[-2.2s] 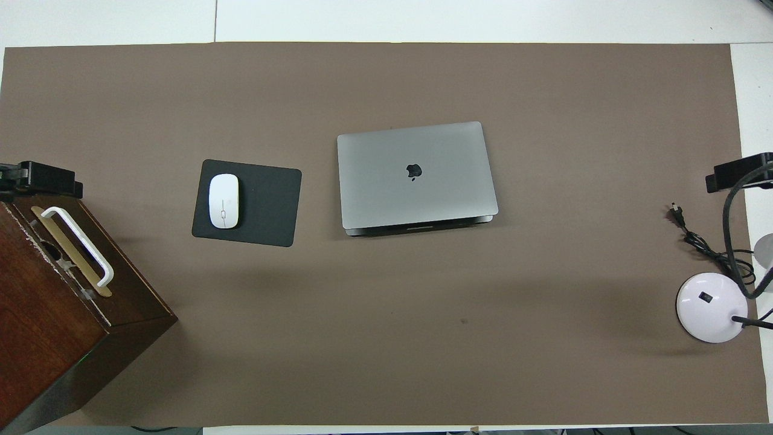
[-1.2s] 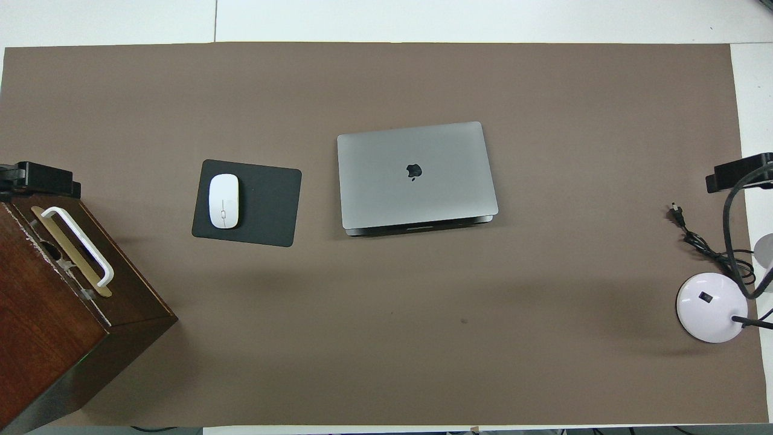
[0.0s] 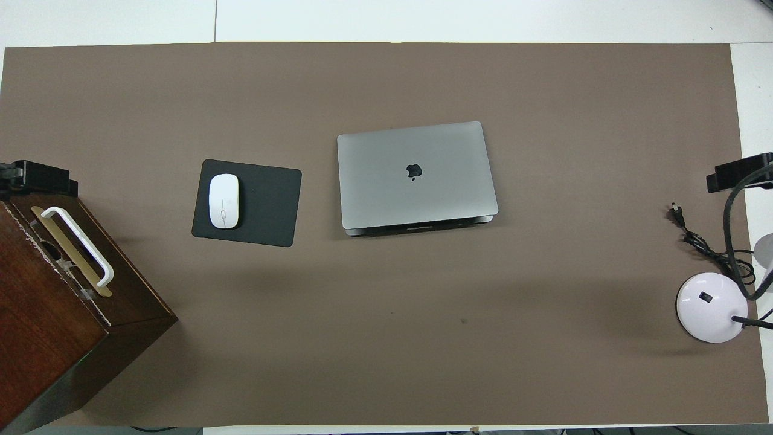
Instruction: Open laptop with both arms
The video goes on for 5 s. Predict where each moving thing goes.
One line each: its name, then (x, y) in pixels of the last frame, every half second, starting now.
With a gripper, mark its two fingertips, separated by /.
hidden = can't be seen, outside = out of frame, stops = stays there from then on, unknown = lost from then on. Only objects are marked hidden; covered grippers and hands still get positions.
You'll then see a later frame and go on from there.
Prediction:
robot's left gripper: (68, 188)/(4, 192) (59, 192)/(37, 194) (98, 198)/(97, 198) (186, 220)/(186, 220) (252, 238)/(251, 238) (301, 239)/(301, 239) (324, 243)/(324, 243) (335, 239)/(335, 239) (347, 234)/(347, 234) (350, 230)/(349, 230) (351, 227)/(351, 227)
robot's right gripper: outside/(714, 183) outside/(711, 181) (671, 169)/(607, 154) (544, 166)/(497, 131) (453, 143)/(423, 97) (401, 166)/(383, 118) (403, 211)/(389, 166) (414, 235)/(400, 192) (415, 240)/(402, 198) (412, 218)/(403, 175) (416, 218)/(411, 179)

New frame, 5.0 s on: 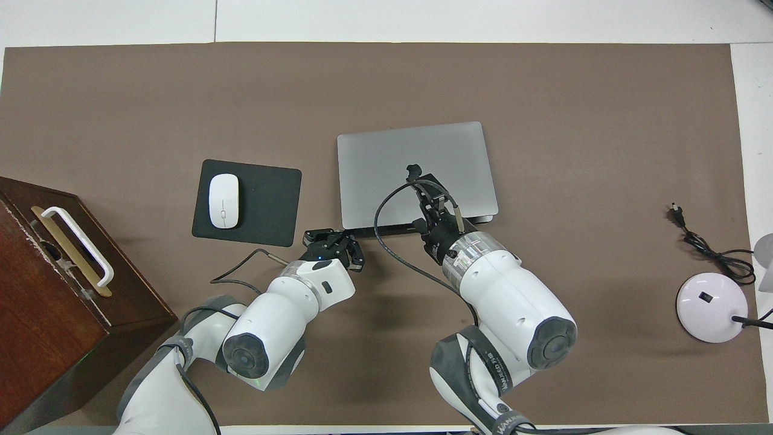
robot's right gripper: (416, 217)/(410, 178) (411, 232)/(403, 194) (413, 238)/(406, 201) (416, 237)/(409, 201) (420, 233)/(413, 198) (417, 225)/(411, 189) (414, 217)/(408, 181) (413, 208)/(405, 170) (412, 193)/(403, 152) (405, 171)/(396, 127) (398, 153)/(388, 107)

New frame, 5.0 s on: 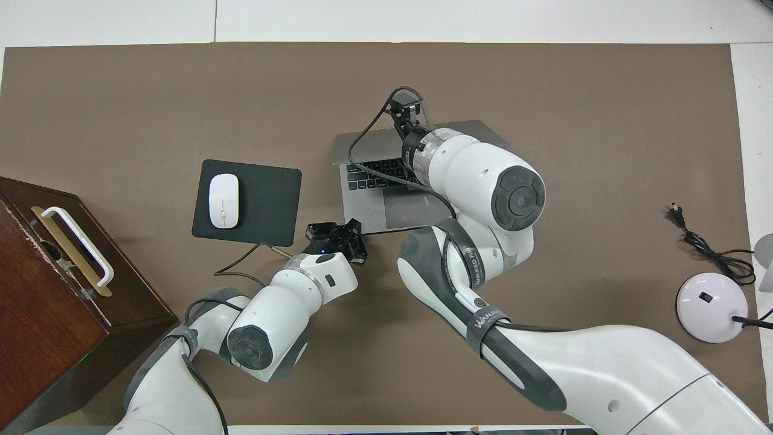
silver laptop: (417, 176) (416, 173) (415, 170) (414, 163) (413, 157) stops
robot's left gripper: (354, 221)/(353, 220) (353, 220)/(353, 220) (353, 220)/(353, 220) (353, 220)/(353, 220) (353, 219)/(352, 219) (353, 219)/(352, 219) (352, 216)/(351, 216) (351, 212)/(351, 211) (336, 203)/(335, 203) (301, 183)/(301, 183) (242, 161)/(241, 161)
robot's right gripper: (398, 154)/(388, 108) (401, 134)/(390, 85) (404, 117)/(394, 66) (404, 98)/(395, 46) (408, 92)/(399, 40) (409, 93)/(399, 40) (459, 104)/(437, 47) (586, 98)/(528, 69) (754, 82)/(674, 88) outside/(759, 141) outside/(743, 169)

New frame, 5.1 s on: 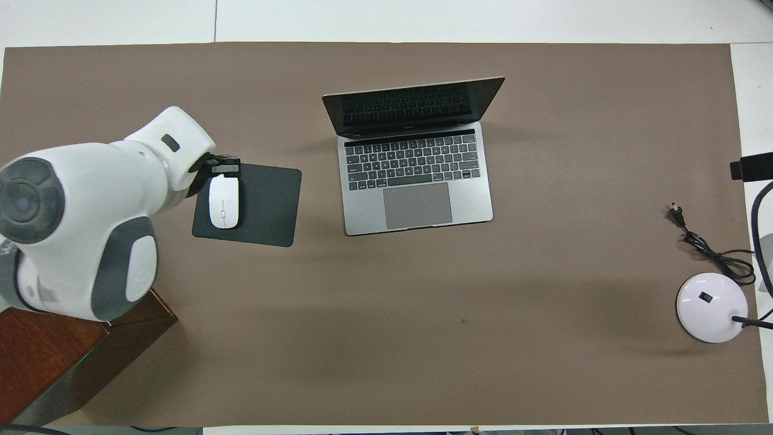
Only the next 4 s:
robot's left gripper: (222, 158)/(221, 158) (144, 159)/(144, 159) (104, 159)/(71, 162) (70, 182)/(0, 187) (67, 199)/outside stops
robot's right gripper: outside/(739, 169) outside/(729, 169) outside/(727, 170) outside/(718, 170) outside/(709, 169) outside/(704, 169) (772, 168)/(699, 168) outside/(705, 168) outside/(710, 168)

